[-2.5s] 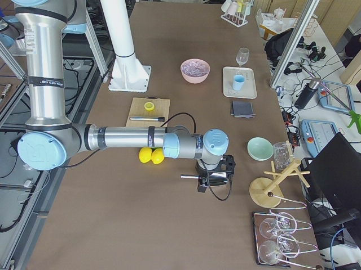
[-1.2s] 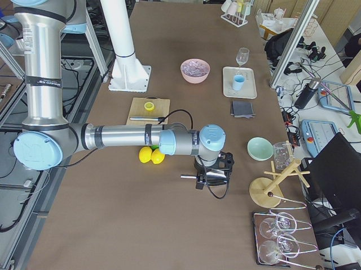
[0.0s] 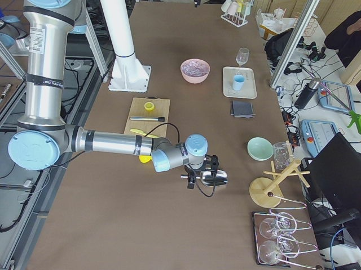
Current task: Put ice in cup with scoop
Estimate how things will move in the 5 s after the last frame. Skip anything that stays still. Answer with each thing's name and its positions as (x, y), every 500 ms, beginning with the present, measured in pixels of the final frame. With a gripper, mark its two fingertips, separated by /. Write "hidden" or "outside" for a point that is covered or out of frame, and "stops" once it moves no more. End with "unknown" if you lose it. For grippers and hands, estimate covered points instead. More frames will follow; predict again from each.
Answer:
metal scoop: (210, 178) (210, 178) (211, 177) (212, 176) (213, 175) (220, 156) (226, 138) (227, 126) (224, 113) (212, 95) (198, 80)
robot's left gripper: (199, 6)/(196, 8) (202, 14)/(197, 16) (201, 31)/(193, 32) (201, 41)/(191, 42) (204, 49)/(193, 50) (204, 57)/(193, 59) (207, 62)/(196, 63) (206, 65)/(195, 65) (202, 68)/(191, 68) stops
robot's right gripper: (192, 168)/(190, 185) (190, 168)/(189, 185) (189, 170)/(189, 186) (189, 175)/(189, 183) (191, 173)/(191, 177) (199, 160)/(199, 163) (203, 142)/(204, 146) (204, 127)/(205, 130) (205, 120)/(206, 123) (202, 103)/(205, 106) (187, 92)/(191, 93)

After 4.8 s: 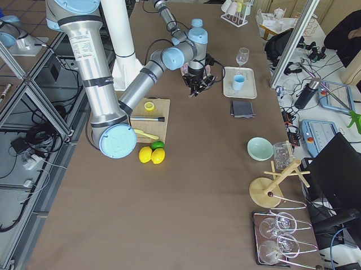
metal scoop: (204, 83) (188, 75) (186, 72) (191, 70) (196, 69) (195, 70) (194, 72) (194, 72) (195, 71) stops
robot's right gripper: (192, 94)/(195, 95) (179, 89)/(183, 90) (185, 83)/(189, 84) (193, 74)/(197, 75) (193, 73)/(197, 74) (193, 72)/(197, 72) (191, 73)/(195, 74) (190, 73)/(194, 74) (192, 73)/(195, 74) (194, 75)/(197, 75) (194, 76)/(198, 77)

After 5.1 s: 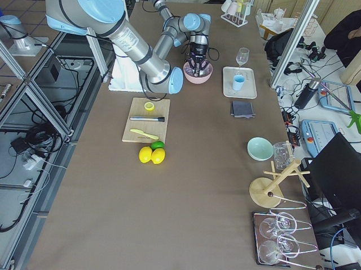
metal scoop: (197, 70) (200, 70) (203, 69) (205, 67) (205, 63) (206, 59) (216, 64) (227, 70) (238, 75) (238, 74) (236, 74)
robot's left gripper: (201, 69)/(189, 69) (200, 69)/(189, 69) (200, 69)/(189, 69) (204, 64)/(193, 64) (208, 62)/(197, 62) (211, 64)/(200, 64) (212, 65)/(201, 64) (211, 64)/(200, 63) (211, 58)/(199, 57) (217, 45)/(206, 47) (217, 26)/(207, 29)
robot's right gripper: (194, 76)/(198, 77) (196, 78)/(199, 78) (197, 79)/(200, 79) (196, 81)/(199, 81) (196, 79)/(199, 80) (195, 73)/(198, 73) (198, 67)/(201, 68) (206, 78)/(208, 80) (220, 83)/(221, 85) (222, 75)/(223, 78) (220, 74)/(222, 76)

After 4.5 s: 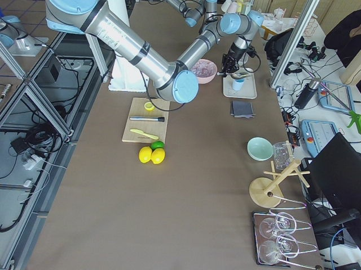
metal scoop: (238, 74) (236, 74) (233, 73) (231, 73) (228, 73) (228, 84) (228, 100) (228, 115) (220, 123) (212, 127) (208, 129)
robot's left gripper: (217, 44)/(206, 45) (217, 25)/(208, 28) (219, 11)/(212, 16) (215, 3)/(211, 6) outside/(209, 2) outside/(209, 2) outside/(208, 2) outside/(206, 1) stops
robot's right gripper: (221, 75)/(223, 77) (220, 73)/(222, 75) (219, 71)/(221, 73) (216, 71)/(218, 73) (216, 71)/(218, 73) (222, 76)/(225, 78) (223, 96)/(225, 98) (210, 115)/(210, 118) (198, 122)/(197, 125) (192, 122)/(191, 125) (184, 123)/(183, 126)

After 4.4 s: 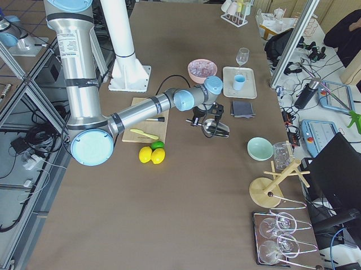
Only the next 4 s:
metal scoop: (213, 127) (209, 129) (205, 131) (202, 133) stops
robot's right gripper: (193, 122)/(192, 125) (185, 123)/(184, 125) (183, 126)/(182, 128) (183, 129)/(182, 132) (186, 128)/(186, 135) (201, 124)/(200, 138) (214, 146)/(210, 164) (197, 176)/(195, 196) (196, 178)/(193, 199)

